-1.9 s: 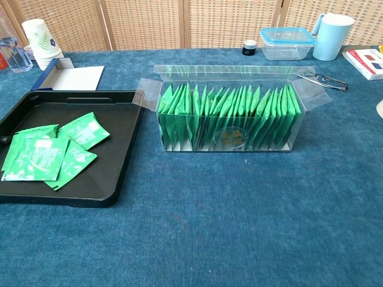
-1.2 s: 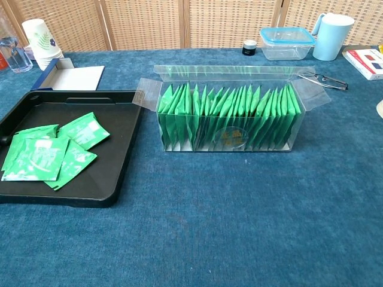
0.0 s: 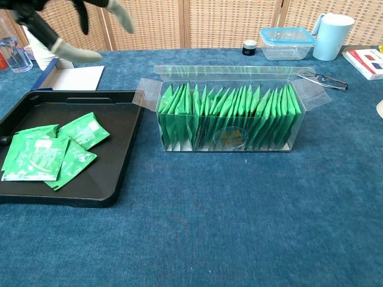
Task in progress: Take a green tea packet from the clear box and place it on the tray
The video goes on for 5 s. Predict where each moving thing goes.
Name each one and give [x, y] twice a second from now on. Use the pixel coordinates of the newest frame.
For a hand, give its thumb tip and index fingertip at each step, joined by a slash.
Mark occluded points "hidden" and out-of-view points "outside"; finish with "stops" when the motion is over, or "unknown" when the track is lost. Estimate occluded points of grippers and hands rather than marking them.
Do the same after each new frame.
clear plastic box with hinged lid: [230, 110] [230, 110] [230, 109] [230, 102] [230, 98] [231, 96] [232, 95] [232, 96] stops
five-fingered robot hand: [101, 57]/[132, 32] [151, 82]/[177, 56] [186, 71]/[199, 62] [184, 49]/[192, 58] [187, 37]/[187, 55] [193, 34]/[188, 56] [187, 41]/[184, 59] [178, 41]/[187, 41] [163, 28]/[175, 12] [135, 34]/[158, 15] [139, 57]/[170, 43]

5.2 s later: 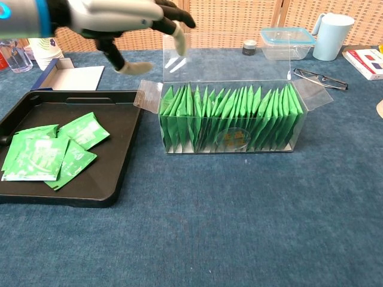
green tea packet: [206, 118] [206, 118] [206, 118] [206, 118] [206, 118] [207, 118] [207, 119] [206, 107] [206, 73] [171, 28] [108, 50]
clear plastic box with hinged lid: [232, 98] [232, 98] [232, 103] [232, 104] [232, 104] [231, 107] [232, 108] [230, 107] stops
five-fingered robot hand: [152, 66]/[183, 54] [183, 89]/[205, 83] [196, 98]/[215, 93] [201, 98]/[215, 94] [205, 96]/[215, 93] [200, 98]/[213, 92] [204, 99]/[207, 96] [206, 87]/[204, 84] [203, 51]/[202, 47] [196, 16]/[194, 11] outside

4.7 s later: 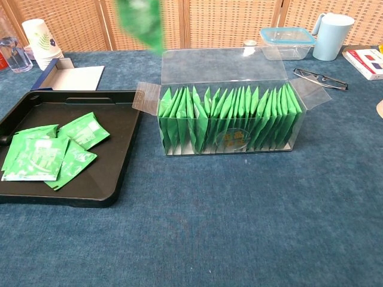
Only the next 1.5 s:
green tea packet: [139, 15] [87, 73] [67, 123] [69, 142]
green tea packet with white edge: [36, 160] [36, 160] [32, 165] [28, 169]
five-fingered robot hand: outside [53, 73]/[56, 68] [49, 77]/[65, 64] outside

